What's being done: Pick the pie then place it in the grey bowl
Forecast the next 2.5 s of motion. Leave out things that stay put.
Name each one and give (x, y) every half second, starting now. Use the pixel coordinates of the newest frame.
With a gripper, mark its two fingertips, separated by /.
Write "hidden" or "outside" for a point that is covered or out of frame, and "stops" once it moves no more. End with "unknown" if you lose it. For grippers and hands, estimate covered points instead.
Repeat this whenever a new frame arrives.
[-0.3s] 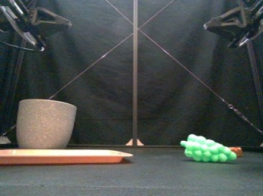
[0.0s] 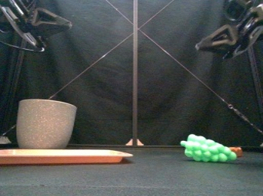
left gripper: (71, 25)/(70, 27) (72, 26)/(72, 28) (74, 27)/(73, 29) (74, 27)/(73, 29) (74, 28)/(73, 30) (74, 30)/(73, 33)
right gripper: (196, 46)/(197, 48) (197, 63)/(197, 69) (202, 82)/(200, 89) (225, 103)/(212, 105) (240, 133)/(212, 129) (242, 150)/(210, 144)

